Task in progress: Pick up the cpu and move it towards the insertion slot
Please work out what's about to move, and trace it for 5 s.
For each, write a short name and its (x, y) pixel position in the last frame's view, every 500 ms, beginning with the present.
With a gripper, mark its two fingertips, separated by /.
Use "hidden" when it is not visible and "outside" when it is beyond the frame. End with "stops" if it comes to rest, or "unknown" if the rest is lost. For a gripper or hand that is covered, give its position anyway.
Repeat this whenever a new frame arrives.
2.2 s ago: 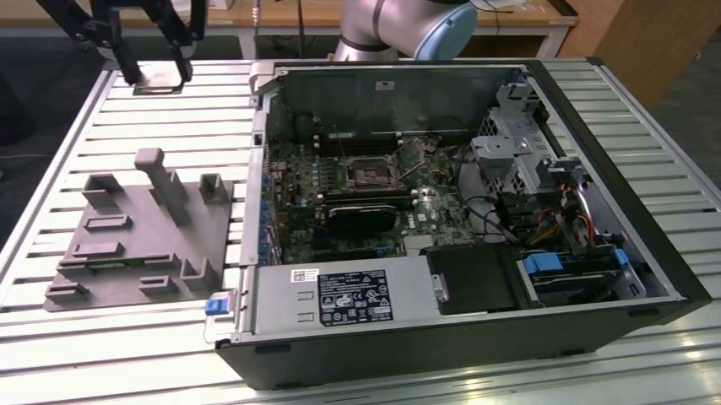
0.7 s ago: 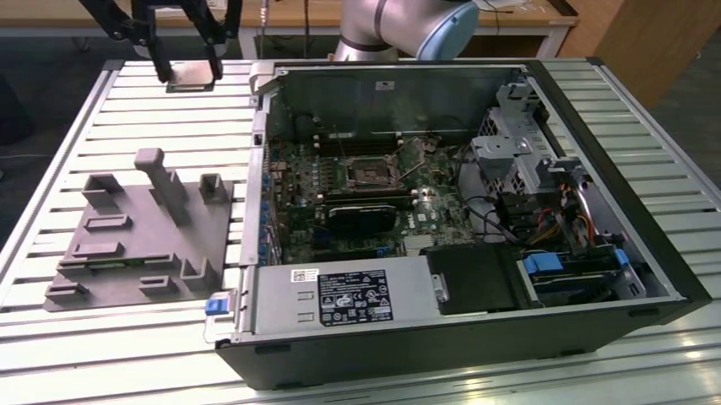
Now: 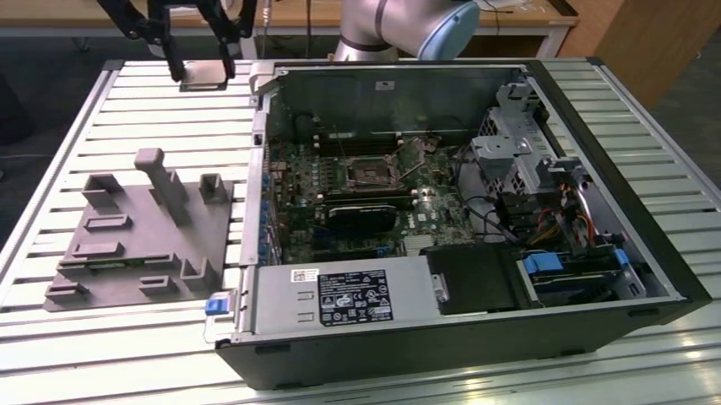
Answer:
silver square CPU: (203, 75) (212, 75) (222, 74) (232, 73) (243, 73) (253, 73) (263, 72) (272, 71) (282, 70) (292, 70) (302, 69)
gripper: (229, 77)/(185, 78) (239, 76)/(194, 78) (248, 76)/(204, 77) (258, 76)/(215, 77) (269, 75)/(225, 76) (278, 75)/(236, 76) (288, 74)/(245, 75) (298, 74)/(256, 75) (308, 73)/(266, 74) (317, 72)/(275, 73) (326, 72)/(285, 73)

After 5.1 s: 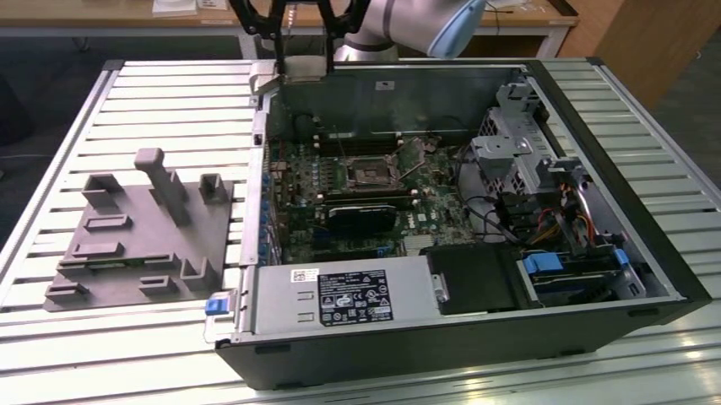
silver square CPU: (304, 69) (314, 68) (323, 67) (332, 65) (341, 64) (349, 64) (355, 63) (359, 62) (362, 62) (364, 60) (363, 56)
gripper: (327, 71)/(287, 72) (337, 71)/(296, 72) (346, 70)/(306, 71) (354, 68)/(315, 69) (362, 67)/(323, 68) (368, 66)/(329, 67) (376, 65)/(337, 66) (381, 66)/(343, 66) (384, 66)/(345, 66) (385, 64)/(347, 65) (383, 59)/(346, 60)

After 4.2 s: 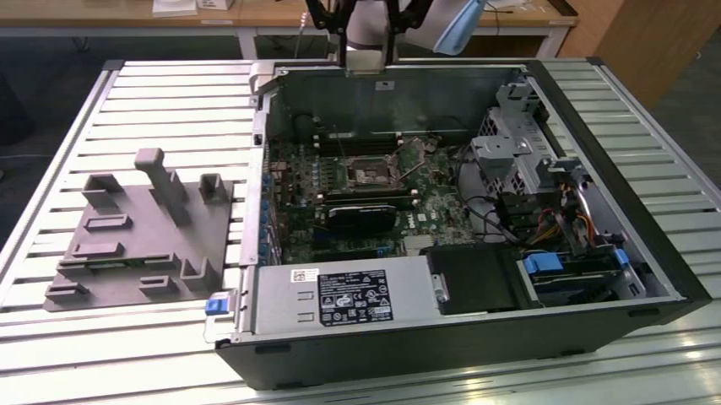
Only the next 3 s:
silver square CPU: (364, 62) (363, 58) (363, 55) (366, 53) (375, 51) (385, 51) (394, 51)
gripper: (385, 65)/(346, 66) (384, 63)/(347, 63) (383, 58)/(346, 58) (385, 54)/(349, 55) (395, 53)/(359, 54) (407, 53)/(372, 53) (415, 52)/(381, 53)

